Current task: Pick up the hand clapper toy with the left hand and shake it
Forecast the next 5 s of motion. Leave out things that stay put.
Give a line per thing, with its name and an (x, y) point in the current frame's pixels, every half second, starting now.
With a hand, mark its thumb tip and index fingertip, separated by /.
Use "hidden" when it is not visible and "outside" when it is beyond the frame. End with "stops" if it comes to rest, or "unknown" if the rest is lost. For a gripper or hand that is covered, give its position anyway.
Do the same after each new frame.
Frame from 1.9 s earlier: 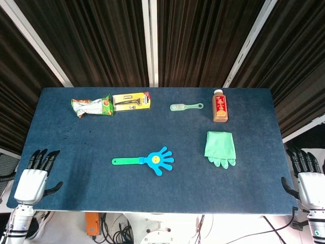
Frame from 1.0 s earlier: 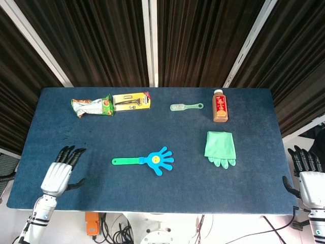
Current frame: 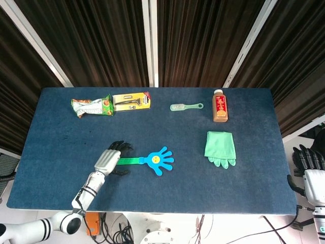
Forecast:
blue hand clapper toy with green handle: (145, 161) (145, 161) (146, 161) (143, 159) (142, 158) (143, 158) (142, 156) (142, 156) (142, 155) (142, 152) (139, 133)
left robot hand: (128, 172)/(133, 148) (135, 168)/(137, 151) (134, 167)/(136, 155) (130, 165)/(132, 157) (127, 164)/(131, 154) (124, 163)/(132, 150) (120, 161)/(122, 151) (122, 159)/(122, 152) (127, 158)/(127, 152) (128, 155)/(128, 149) (132, 150)/(132, 144)

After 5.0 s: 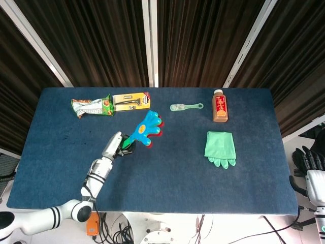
blue hand clapper toy with green handle: (139, 133) (128, 128) (132, 148) (124, 129) (92, 110) (128, 149) (131, 138) (110, 121) (129, 143) (137, 152) (138, 151)
left robot hand: (132, 150)/(132, 144) (124, 146)/(124, 140) (117, 151)/(119, 143) (116, 142)/(114, 135) (107, 132)/(104, 127) (117, 152)/(118, 145) (122, 148)/(121, 142) (120, 141)/(117, 135) (122, 151)/(122, 143) (124, 155)/(124, 147) (116, 156)/(122, 134)

